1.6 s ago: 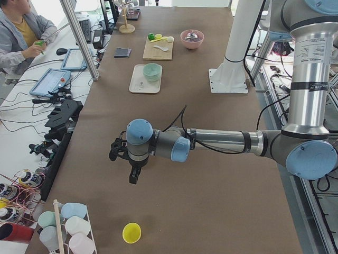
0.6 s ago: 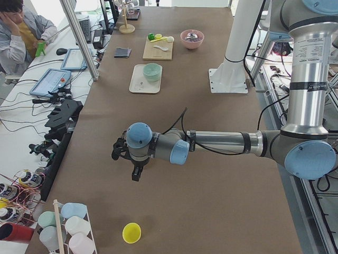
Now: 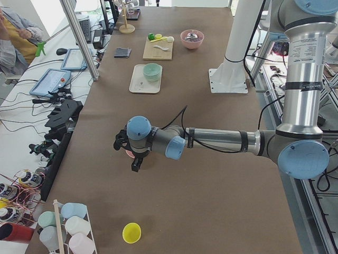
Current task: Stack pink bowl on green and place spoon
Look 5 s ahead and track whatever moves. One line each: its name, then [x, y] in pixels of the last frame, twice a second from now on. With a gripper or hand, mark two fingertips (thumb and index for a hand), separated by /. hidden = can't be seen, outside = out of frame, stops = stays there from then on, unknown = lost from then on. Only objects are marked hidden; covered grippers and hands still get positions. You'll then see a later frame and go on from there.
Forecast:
small pink bowl: [136, 151] [136, 151] [136, 151] [136, 151] [136, 151] [136, 151] [136, 151] [136, 147] hidden [135, 65] [150, 65]
hand on the left: [1, 19]/[1, 12] [4, 18]/[3, 12] [7, 17]/[6, 13] [8, 18]/[7, 13] [9, 19]/[8, 14] [10, 20]/[8, 15] [10, 18]/[8, 13] [12, 20]/[10, 15] [14, 22]/[12, 18] [16, 25]/[15, 20] [12, 25]/[12, 21]
hand on the right: [19, 30]/[16, 31] [14, 19]/[11, 19] [10, 9]/[6, 7] [11, 9]/[8, 8] [12, 9]/[9, 8] [14, 10]/[10, 8] [13, 9]/[11, 7] [13, 10]/[10, 7] [16, 13]/[13, 10] [20, 17]/[18, 15] [17, 17]/[15, 15]
robot's left gripper: [138, 168]/[145, 151] [139, 165]/[146, 149] [140, 166]/[147, 150] [140, 167]/[147, 151] [134, 161]/[141, 146] [133, 163]/[139, 151] [135, 163]/[138, 156] [133, 149]/[134, 148] [130, 103]/[130, 103] [137, 70]/[137, 69] [150, 71]/[150, 71]
robot's right gripper: [158, 7]/[157, 3] [158, 7]/[157, 4] [158, 8]/[157, 4] [158, 8]/[157, 5] [158, 9]/[157, 6] [158, 10]/[156, 7] [157, 10]/[156, 7] [156, 10]/[155, 6] [153, 18]/[154, 15] [153, 31]/[154, 26] [155, 37]/[156, 32]

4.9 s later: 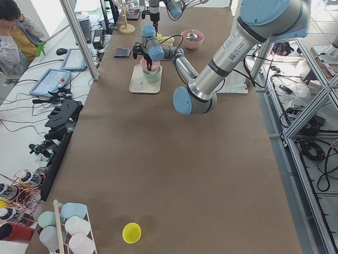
hand on the left: [12, 25]/[12, 21] [13, 24]/[12, 20] [13, 24]/[12, 19] [17, 24]/[16, 19] [21, 25]/[22, 20] [24, 37]/[26, 35] [28, 50]/[30, 50] [30, 58]/[33, 60] [27, 50]/[31, 52] [25, 46]/[30, 48] [24, 45]/[29, 47]
hand on the right: [17, 17]/[15, 15] [18, 16]/[15, 13] [18, 14]/[16, 11] [23, 20]/[21, 17] [29, 28]/[27, 25] [26, 31]/[24, 30] [23, 33]/[20, 36] [20, 36]/[17, 40] [15, 36]/[12, 41] [15, 38]/[13, 45] [20, 43]/[19, 50]
robot's left gripper: [150, 71]/[150, 70] [153, 71]/[153, 71] [153, 70]/[153, 70] [150, 72]/[150, 67] [149, 73]/[149, 63] [149, 72]/[148, 62] [144, 76]/[144, 66] [138, 91]/[140, 79] [137, 93]/[140, 81] [137, 97]/[140, 85] [132, 125]/[140, 113]
robot's right gripper: [155, 37]/[156, 32] [157, 40]/[158, 35] [156, 44]/[158, 39] [156, 48]/[159, 44] [158, 49]/[160, 46] [159, 49]/[160, 48] [153, 50]/[154, 49] [142, 56]/[143, 56] [141, 60]/[145, 58] [140, 41]/[144, 38] [146, 17]/[147, 14]

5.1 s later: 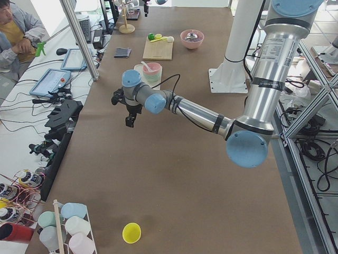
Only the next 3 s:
hand on the left: [24, 45]/[29, 47] [28, 48]/[33, 49] [32, 49]/[37, 50] stops
hand on the right: [21, 44]/[20, 51] [27, 46]/[25, 52] [31, 47]/[28, 52] stops
robot's left gripper: [132, 131]/[140, 119] [132, 143]/[142, 130] [133, 144]/[142, 131] [134, 144]/[143, 132] [136, 146]/[145, 133] [134, 142]/[144, 129] [133, 149]/[141, 135]
robot's right gripper: [147, 15]/[148, 12] [151, 13]/[151, 9] [154, 15]/[153, 12] [156, 18]/[155, 14] [155, 14]/[154, 10] [155, 12]/[154, 8] [155, 11]/[153, 7]

